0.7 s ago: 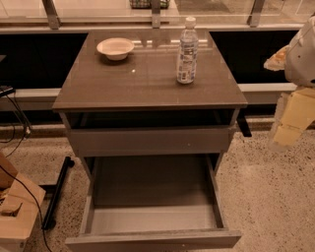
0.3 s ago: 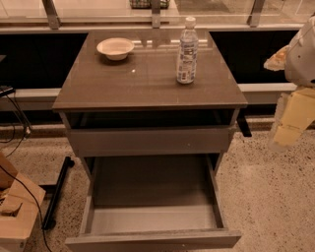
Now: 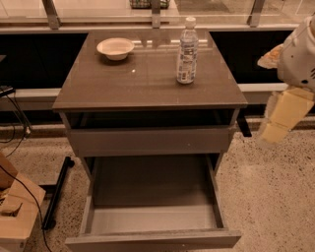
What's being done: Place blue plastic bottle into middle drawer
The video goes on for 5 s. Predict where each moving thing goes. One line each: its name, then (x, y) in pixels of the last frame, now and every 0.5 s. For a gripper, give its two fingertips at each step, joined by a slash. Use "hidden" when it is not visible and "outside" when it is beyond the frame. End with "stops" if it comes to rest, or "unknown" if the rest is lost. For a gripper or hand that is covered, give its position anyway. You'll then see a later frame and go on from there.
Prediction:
clear plastic bottle with blue label: (188, 52) (188, 52) (188, 52) (188, 52) (188, 52) (188, 52) (188, 52) (188, 52) (187, 52) (185, 52) (178, 56)
robot gripper with yellow fingers: (264, 143)/(259, 62) (233, 123)/(241, 51) (212, 101)/(227, 40) (210, 100)/(227, 41) (192, 95)/(215, 42) (175, 79)/(204, 34) (171, 68)/(204, 33) (171, 62)/(206, 34) (171, 56)/(195, 37) (171, 51)/(183, 39) (165, 55)/(175, 41)

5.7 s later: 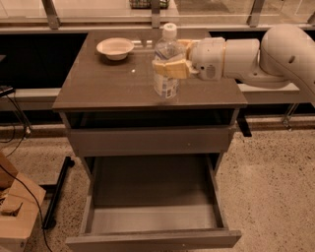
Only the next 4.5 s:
clear plastic bottle with blue label: (168, 64) (158, 93) (149, 122) (142, 146) (143, 163) (147, 178) (155, 188) (162, 196) (166, 196) (166, 198)
robot gripper with yellow fingers: (155, 65)/(166, 45) (147, 96)/(156, 74) (140, 128)/(146, 102) (135, 154)/(139, 127) (136, 172)/(140, 144) (140, 186)/(143, 161) (148, 194)/(153, 172) (156, 201)/(161, 181) (160, 202)/(165, 183) (160, 201)/(165, 183)

